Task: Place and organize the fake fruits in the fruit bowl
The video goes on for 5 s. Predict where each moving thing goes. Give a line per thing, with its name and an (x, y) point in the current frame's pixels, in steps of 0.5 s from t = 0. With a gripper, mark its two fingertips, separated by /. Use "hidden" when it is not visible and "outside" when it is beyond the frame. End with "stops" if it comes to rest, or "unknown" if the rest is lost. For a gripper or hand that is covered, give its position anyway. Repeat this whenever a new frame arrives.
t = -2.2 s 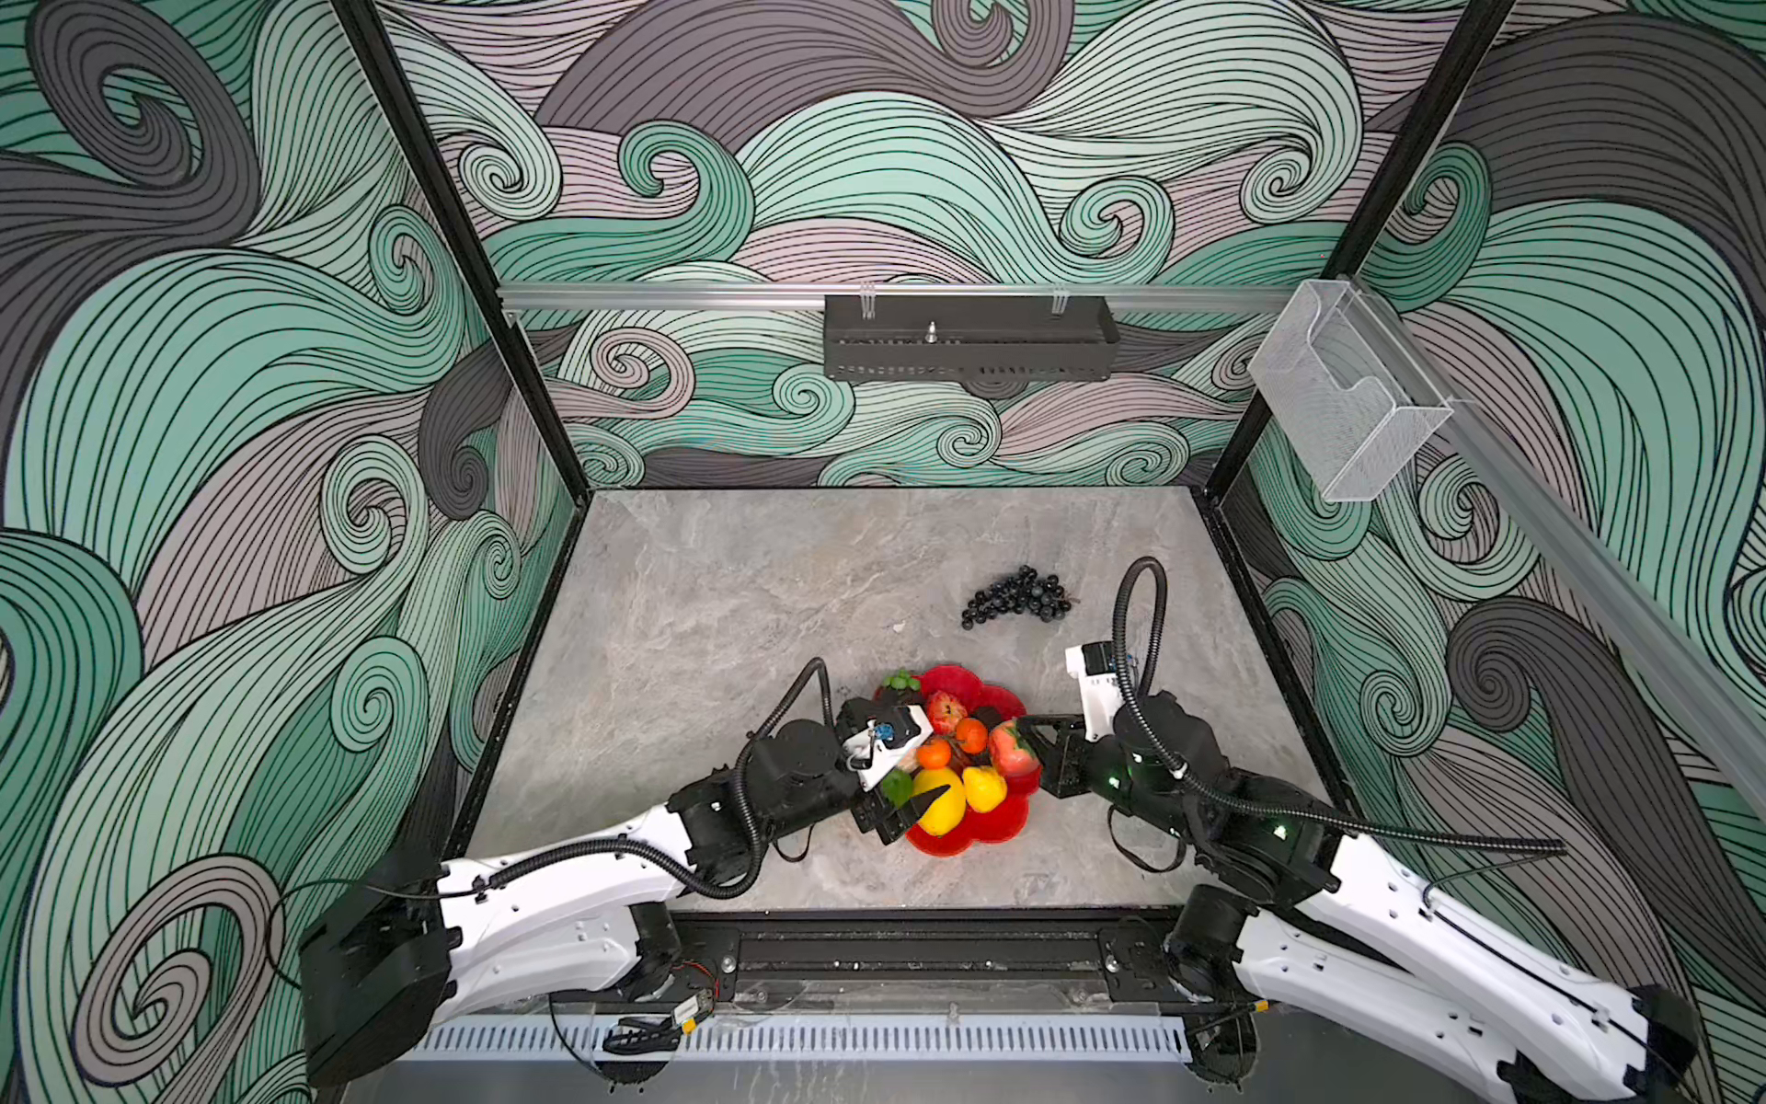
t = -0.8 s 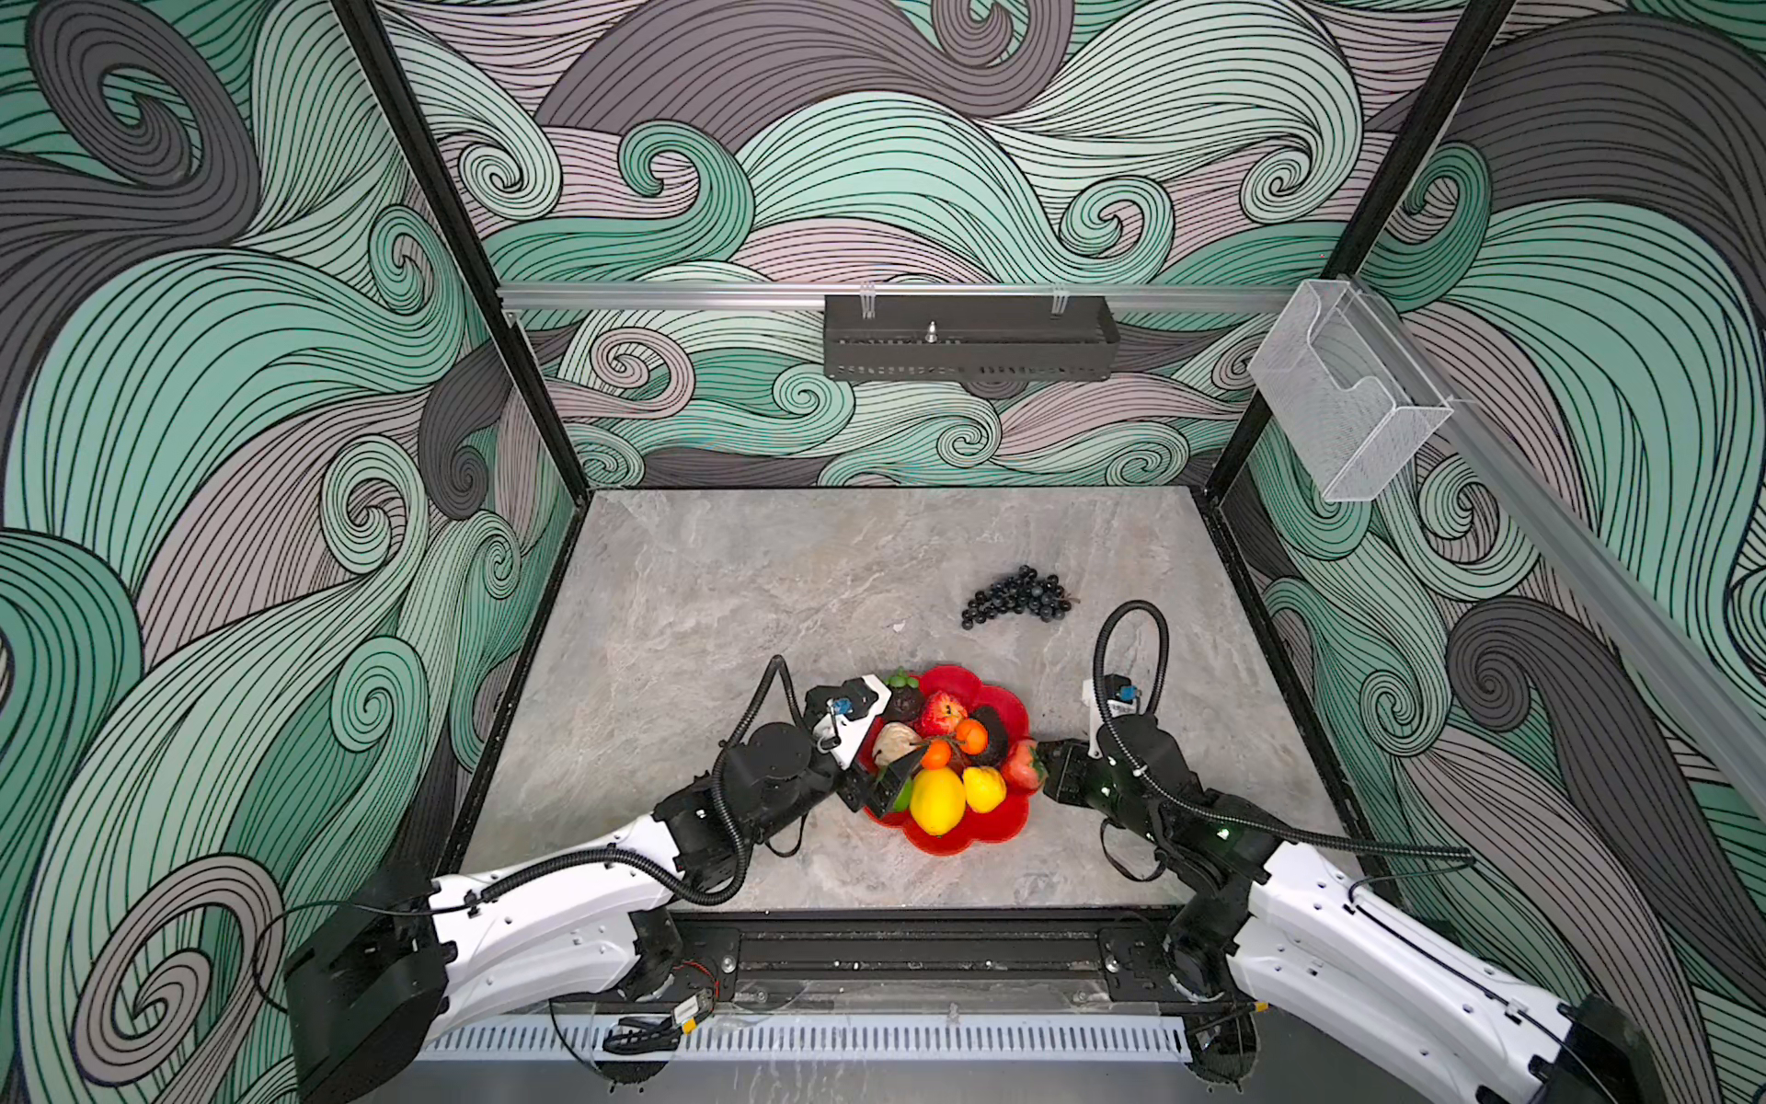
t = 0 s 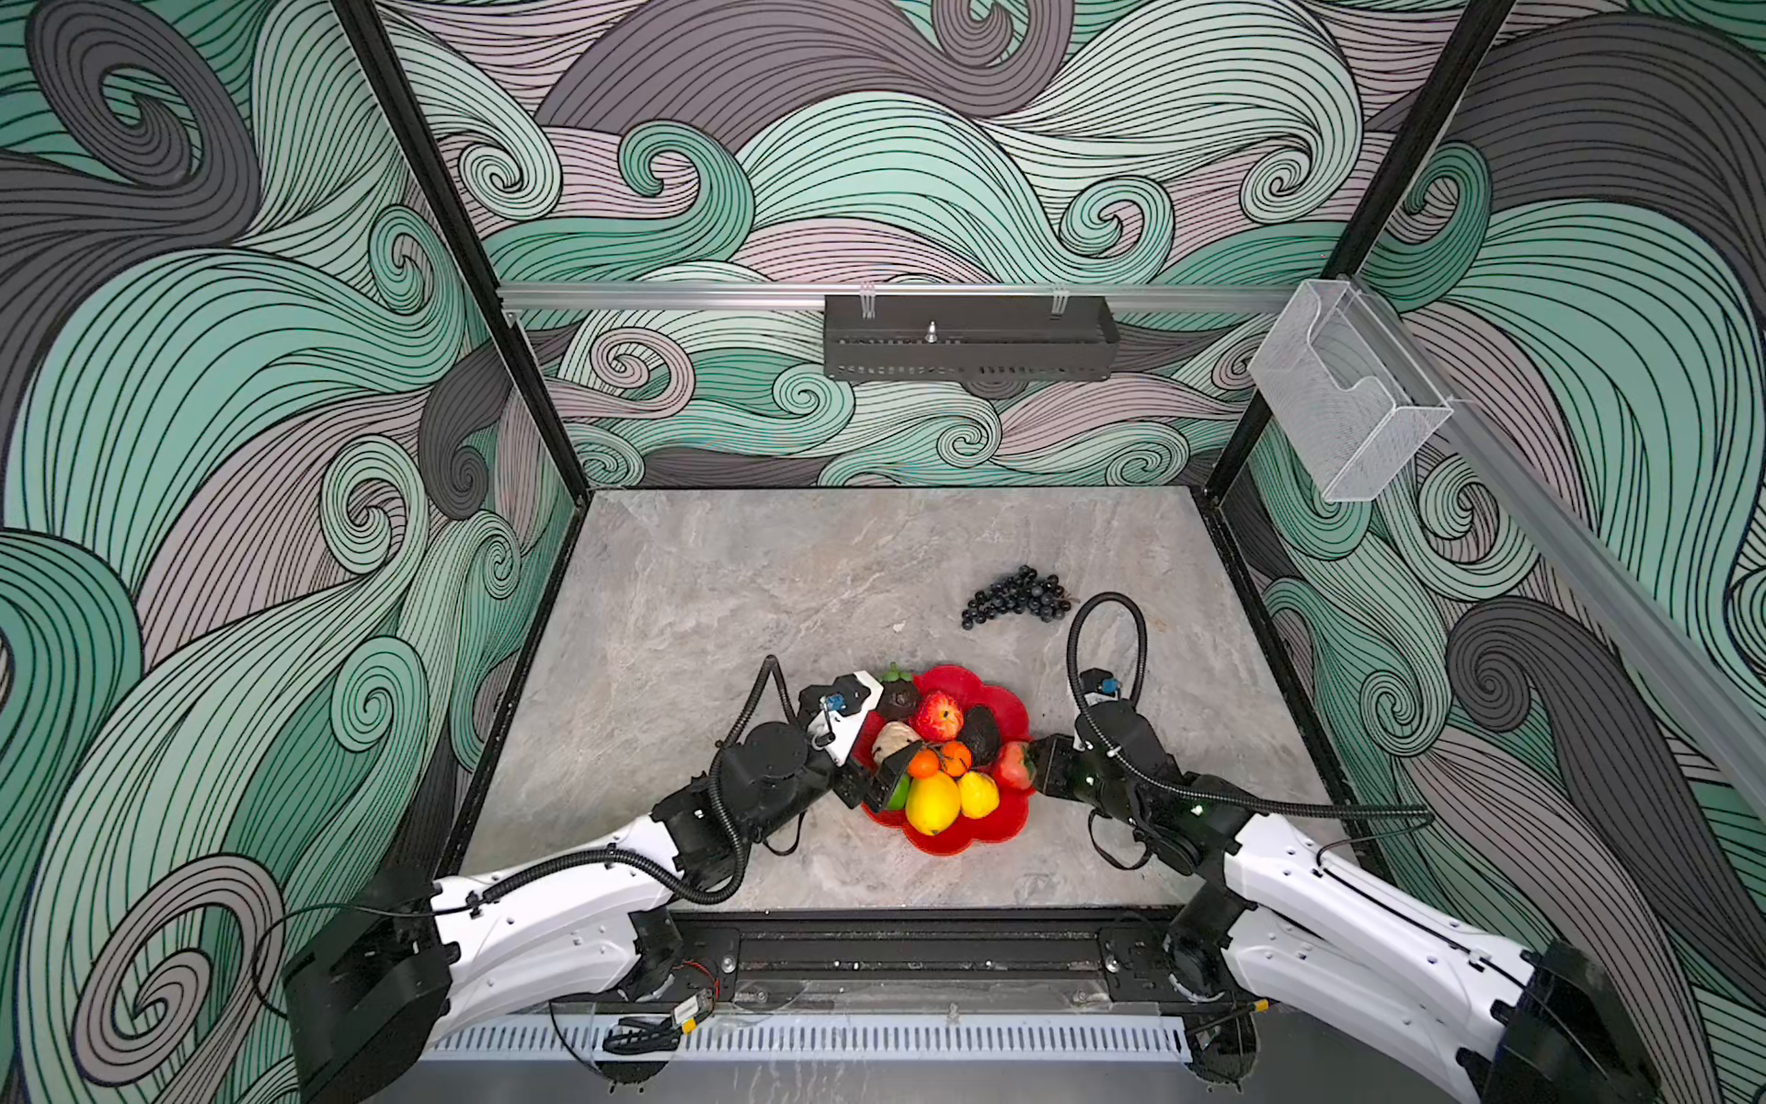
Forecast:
dark grape bunch: (1015, 596) (1015, 596) (1015, 596) (1015, 596) (1015, 596) (1015, 596) (1015, 596) (1017, 595) (1018, 593) (1046, 574) (1005, 587)
robot's left gripper: (862, 689)/(919, 742) (856, 685)/(914, 735) (850, 683)/(909, 731) (822, 670)/(888, 707) (768, 674)/(840, 690) (763, 673)/(835, 685) stops
robot's right gripper: (1029, 747)/(1035, 748) (1036, 753)/(1048, 754) (1030, 754)/(1045, 755) (1059, 663)/(1091, 665) (1088, 599)/(1110, 611) (1077, 593)/(1093, 609) (1070, 589)/(1079, 600) (1073, 591)/(1075, 594) (1070, 581)/(1070, 582) (1051, 536)/(1052, 537) (1030, 526)/(1031, 527)

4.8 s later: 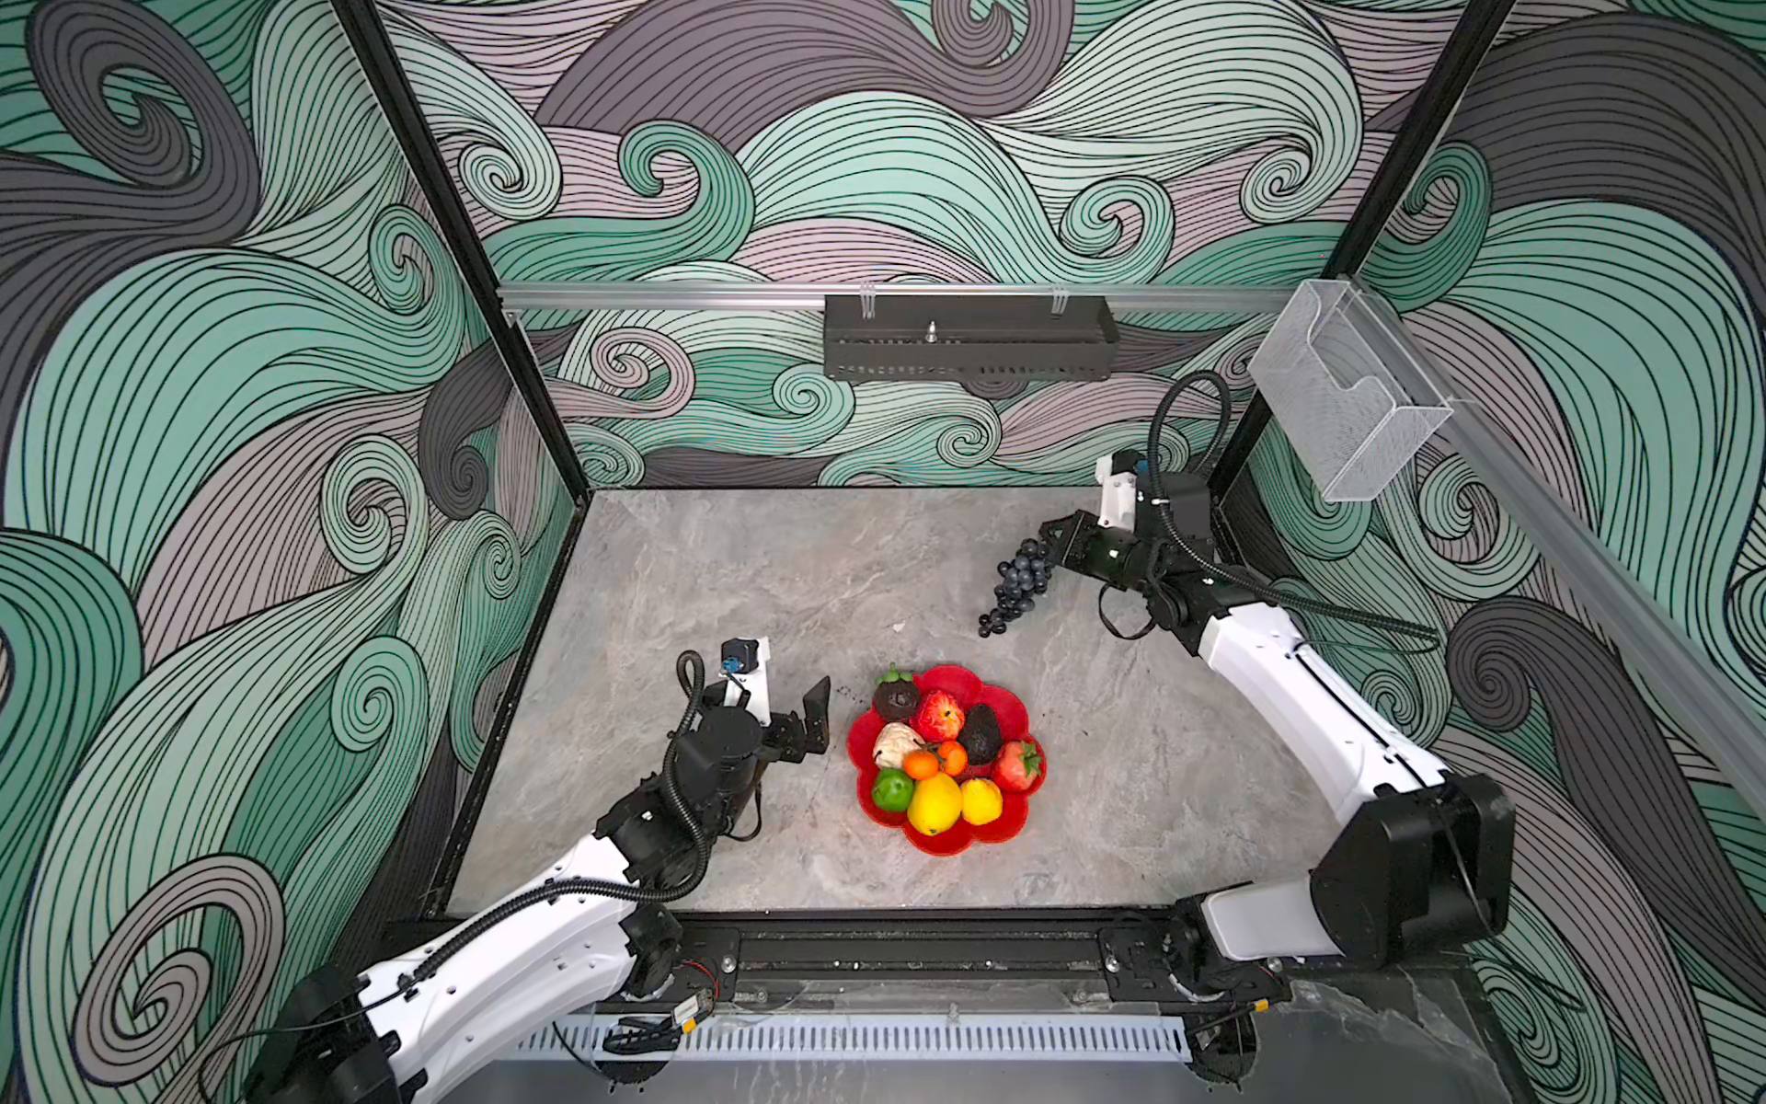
dark grape bunch: (1018, 582) (985, 593) (952, 627) (955, 663) (969, 670) (970, 668) (955, 654) (960, 665) (980, 696) (987, 714) (985, 712)
robot's right gripper: (1043, 527)/(1044, 527) (995, 548)/(996, 548) (956, 593)/(957, 593) (962, 625)/(964, 625) (982, 647)/(983, 647) (978, 621)/(979, 621) (960, 610)/(962, 610) (968, 630)/(969, 629) (991, 661)/(992, 661) (1005, 684)/(1007, 684) (988, 714)/(990, 713)

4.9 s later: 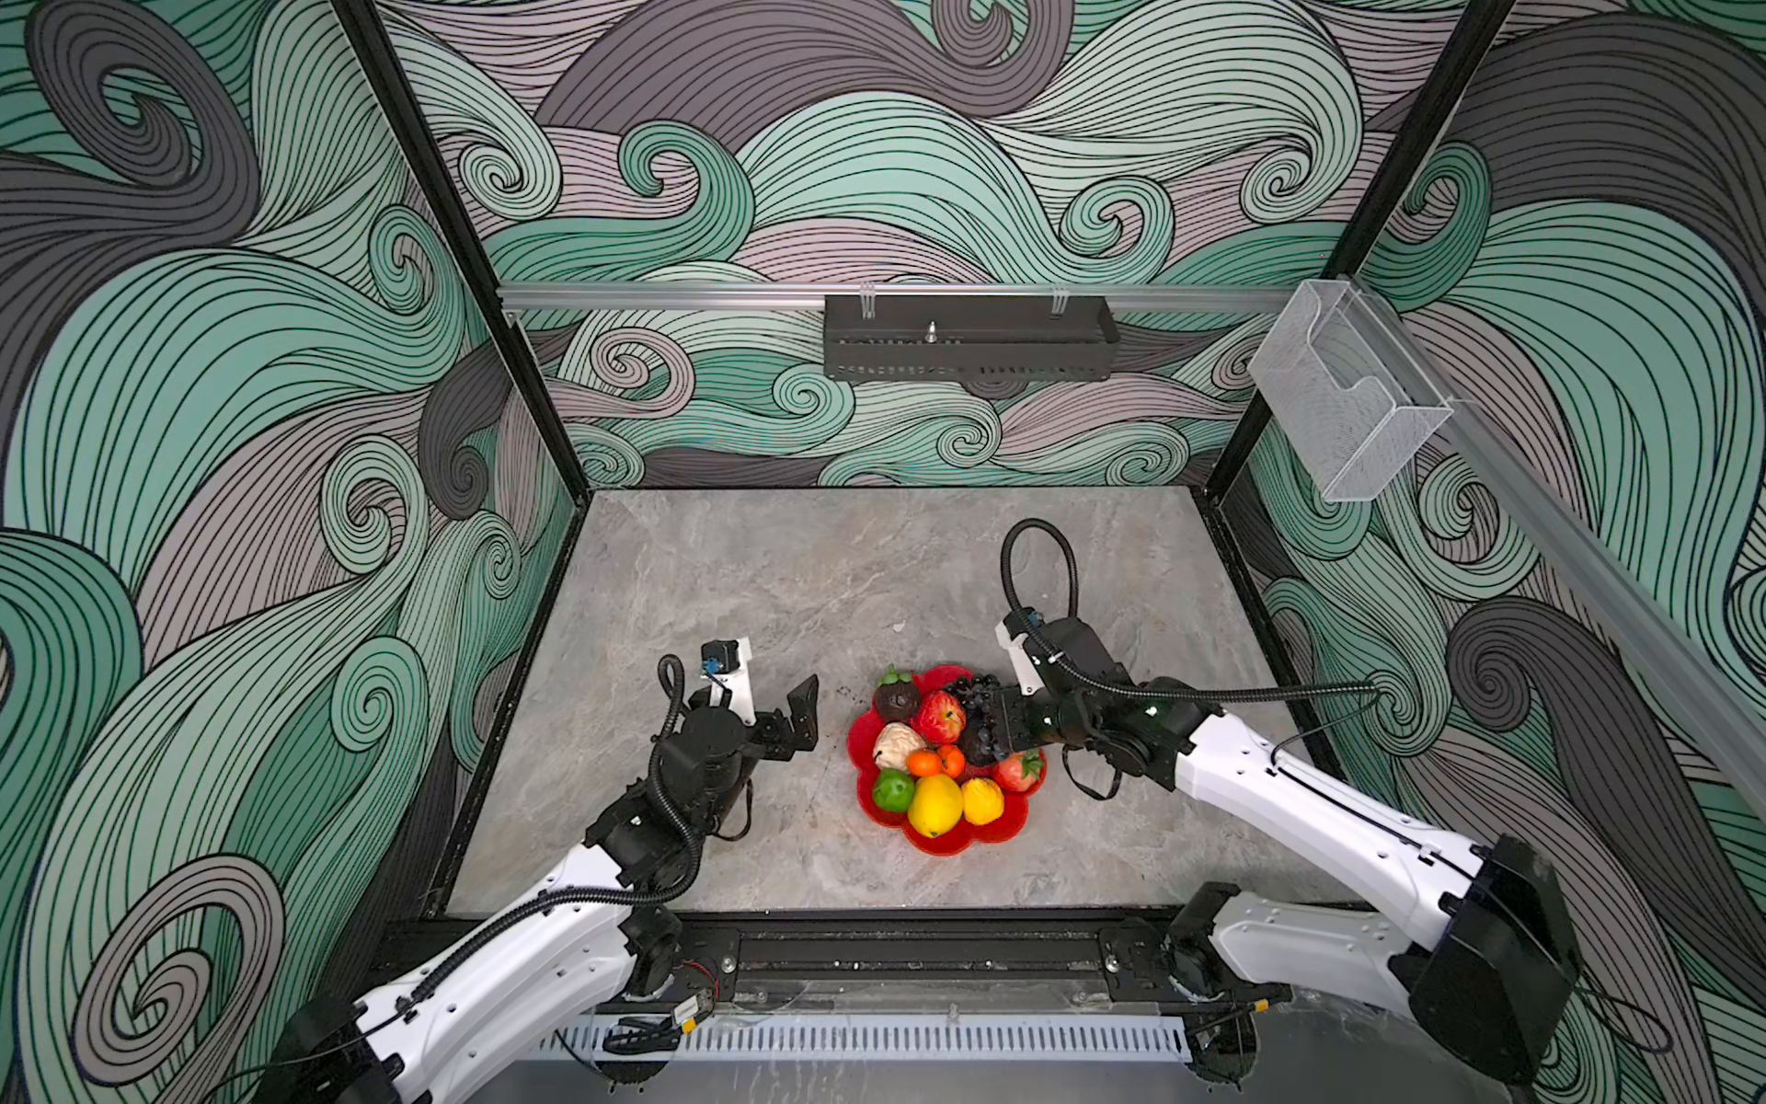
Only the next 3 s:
robot's left gripper: (747, 677)/(815, 679) (747, 677)/(815, 678) (747, 677)/(815, 678) (745, 676)/(813, 677) (666, 639)/(741, 620) (614, 657)/(682, 638) (633, 649)/(698, 637)
robot's right gripper: (991, 710)/(993, 709) (987, 715)/(994, 713) (987, 717)/(1008, 713) (992, 703)/(1035, 692) (1101, 639)/(1175, 651) (1111, 649)/(1180, 656) (1105, 634)/(1171, 640)

